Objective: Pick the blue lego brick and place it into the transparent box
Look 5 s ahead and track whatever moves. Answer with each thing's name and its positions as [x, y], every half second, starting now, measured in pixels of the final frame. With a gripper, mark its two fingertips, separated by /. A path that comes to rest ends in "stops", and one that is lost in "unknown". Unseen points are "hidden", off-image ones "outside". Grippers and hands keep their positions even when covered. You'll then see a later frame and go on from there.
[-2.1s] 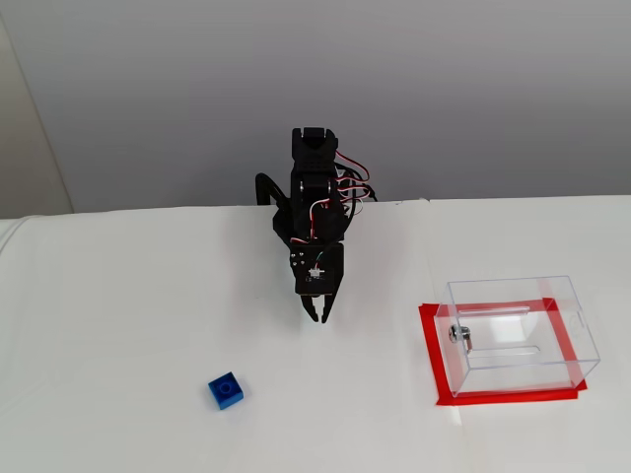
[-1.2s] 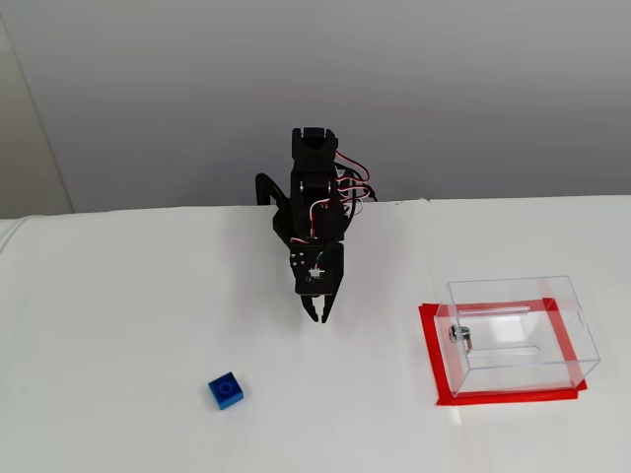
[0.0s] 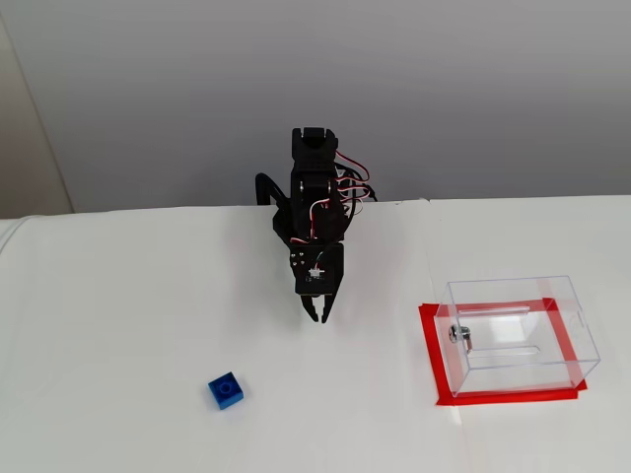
black robot gripper: [317, 320]/[323, 321] [317, 320]/[323, 321] [317, 320]/[323, 321] [317, 320]/[323, 321] [317, 320]/[323, 321] [317, 320]/[323, 321] [317, 320]/[323, 321] [319, 320]/[325, 321] [325, 319]/[332, 320] [278, 313]/[285, 316] [254, 307]/[260, 312]

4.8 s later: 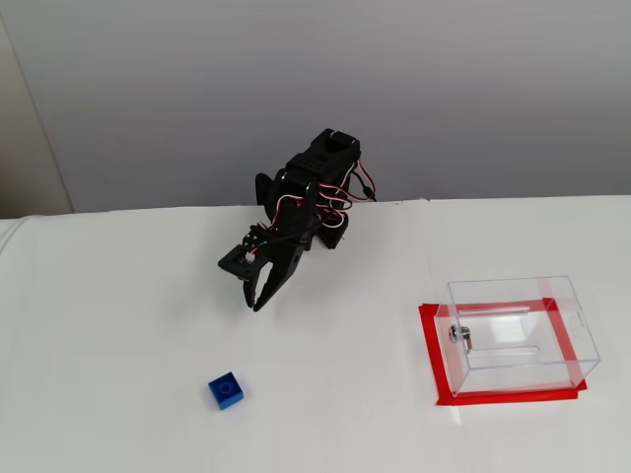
black robot gripper: [249, 305]/[255, 310] [262, 311]/[268, 315] [271, 306]/[277, 310] [271, 297]/[277, 300] [258, 306]/[265, 310] [248, 325]/[255, 328] [239, 346]/[245, 352] [215, 350]/[234, 370] [210, 357]/[231, 384] [212, 366]/[231, 393] [214, 375]/[232, 400]

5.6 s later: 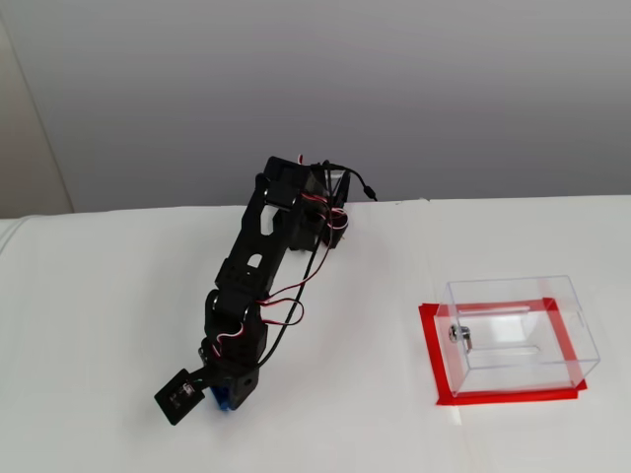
blue lego brick: [226, 392] [228, 396] [229, 397] [232, 395] [242, 388] [288, 364] [375, 337] [453, 310] [503, 295] [517, 303] [514, 313]
black robot gripper: [216, 384]/[233, 409] [219, 388]/[234, 410] [221, 389]/[235, 410] [223, 386]/[239, 407] [229, 379]/[251, 400] [274, 357]/[303, 372] [357, 340]/[393, 338] [436, 319]/[468, 302] [490, 308]/[514, 283] [505, 316]/[526, 292] [501, 322]/[526, 296]

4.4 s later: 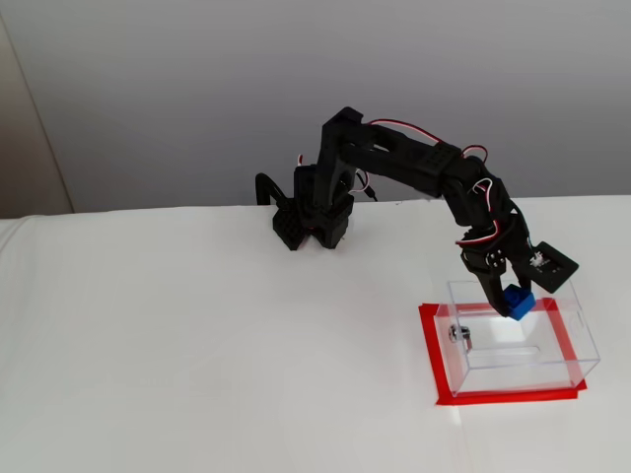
blue lego brick: [517, 302] [515, 309] [510, 328] [517, 347] stops
black robot gripper: [505, 315]/[527, 291] [503, 321]/[526, 295] [494, 328]/[527, 298] [520, 313]/[535, 296] [534, 281]/[541, 275] [467, 268]/[476, 264] [387, 271]/[396, 270] [362, 287]/[370, 287] [336, 303]/[344, 303] [315, 316]/[323, 317] [315, 318]/[322, 319]

